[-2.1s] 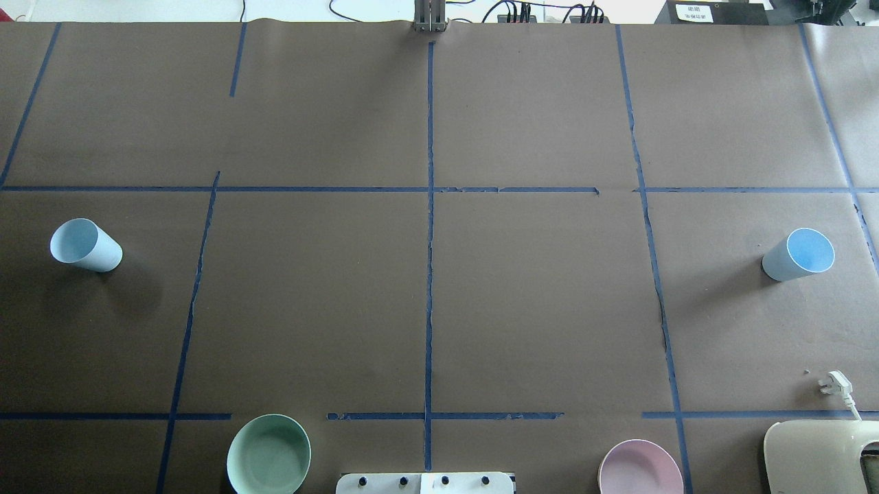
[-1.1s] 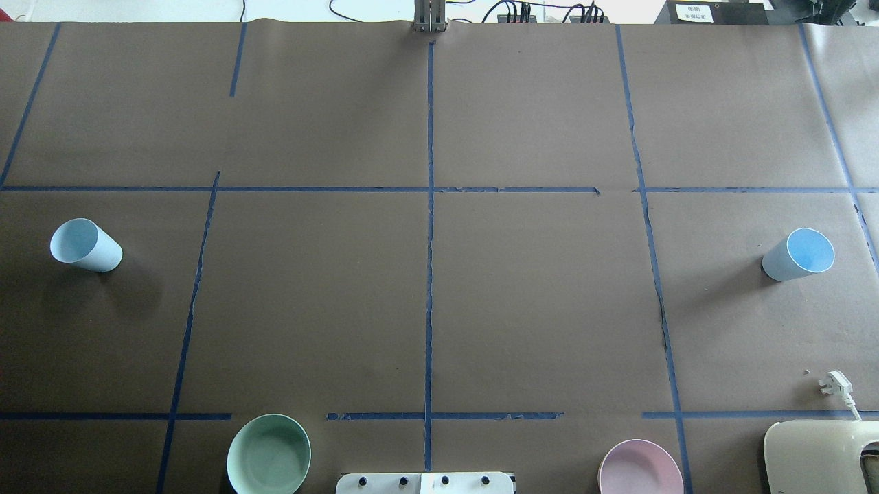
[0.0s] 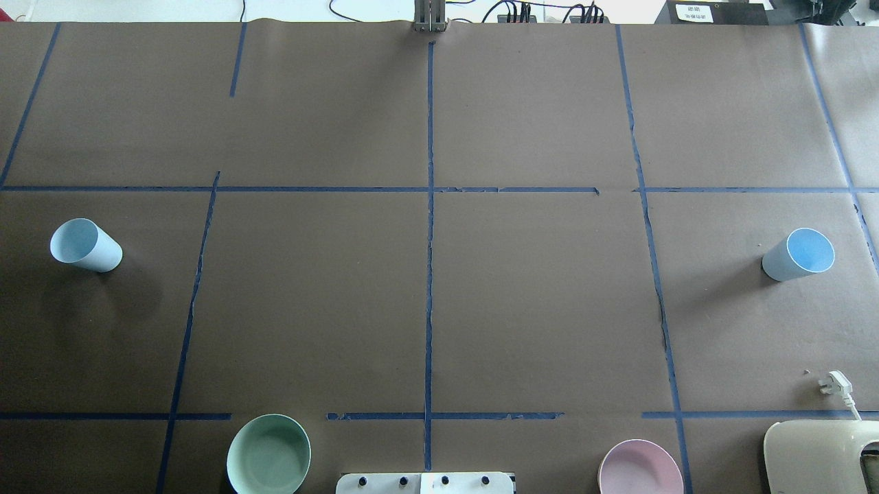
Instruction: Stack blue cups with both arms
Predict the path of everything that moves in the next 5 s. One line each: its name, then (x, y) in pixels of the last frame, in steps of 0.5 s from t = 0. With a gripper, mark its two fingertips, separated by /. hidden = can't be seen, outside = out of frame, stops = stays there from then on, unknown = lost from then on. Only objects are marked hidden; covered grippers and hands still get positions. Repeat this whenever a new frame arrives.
pale blue cup: (86, 246) (86, 246) (86, 246) (109, 233) (152, 207) (251, 192) (377, 226) (422, 241) (423, 245) stops
robot's left gripper: outside (1, 220)/(53, 223) (27, 243)/(76, 246) (62, 254)/(76, 255) (111, 238)/(112, 238) (255, 195)/(257, 194) (387, 235)/(388, 235) (406, 252)/(408, 252) (396, 255)/(424, 251) (305, 211)/(364, 210) (45, 113)/(102, 133)

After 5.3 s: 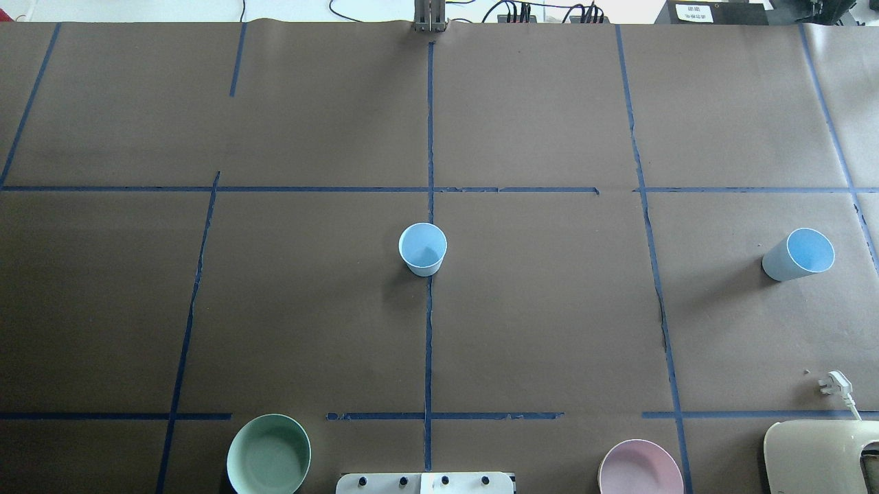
blue cup: (798, 255) (798, 255) (798, 255) (798, 255) (798, 255) (784, 244) (712, 207) (576, 173) (447, 189) (421, 232) (421, 242)
robot's right gripper: outside (860, 238)/outside (825, 225)/(875, 221) (803, 251)/(851, 245) (797, 256)/(829, 251) (805, 251)/(807, 251) (742, 201)/(744, 201) (596, 179)/(598, 180) (471, 198)/(473, 199) (440, 236)/(442, 237) (443, 242)/(446, 243)

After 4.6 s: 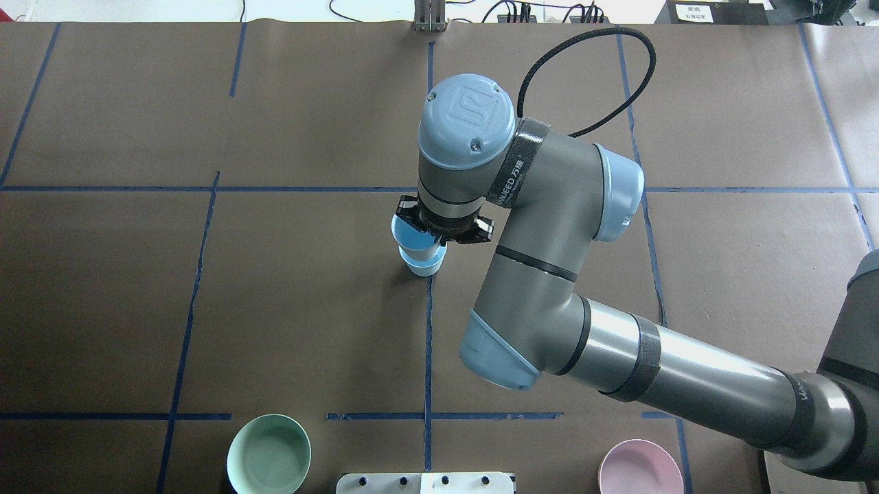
robot's right gripper: (440, 238)/(442, 238) (443, 242)/(447, 243) (427, 235)/(469, 246) (517, 166)/(573, 173) (728, 119)/(780, 112) outside outside outside stops

